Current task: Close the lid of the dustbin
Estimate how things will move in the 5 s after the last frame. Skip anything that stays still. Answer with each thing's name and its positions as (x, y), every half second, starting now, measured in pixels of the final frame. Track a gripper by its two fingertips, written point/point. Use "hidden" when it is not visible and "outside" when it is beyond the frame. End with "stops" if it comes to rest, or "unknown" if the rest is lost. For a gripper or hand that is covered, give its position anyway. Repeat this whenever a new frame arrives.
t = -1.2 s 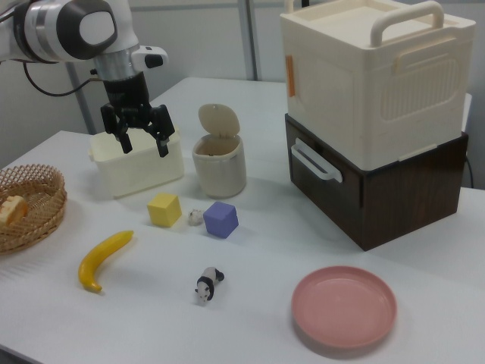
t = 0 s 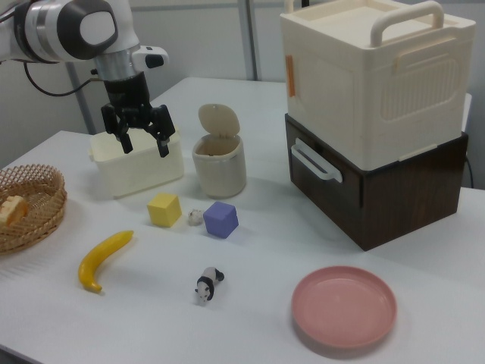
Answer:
gripper: (165, 155)/(132, 152) (158, 159)/(141, 158) (150, 161)/(150, 160) (156, 161)/(156, 161) (171, 134)/(171, 134) (184, 110)/(184, 110) (194, 90)/(194, 90) (208, 90)/(207, 90) (219, 91)/(219, 91) (224, 96)/(224, 96) (227, 111)/(227, 111)

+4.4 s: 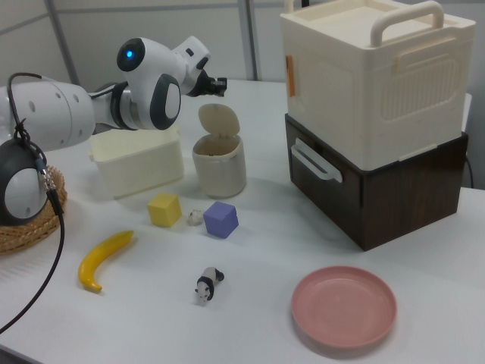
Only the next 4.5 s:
beige dustbin lid: (219, 121) (218, 126) (217, 131) (216, 137) (217, 146) stops
gripper: (223, 93)/(222, 93) (228, 108)/(227, 108) (219, 121)/(219, 121) (213, 133)/(213, 133) (216, 148)/(216, 148) (216, 148)/(216, 148) (204, 137)/(204, 137) (173, 143)/(172, 143) (158, 147)/(154, 147) (166, 146)/(136, 144)

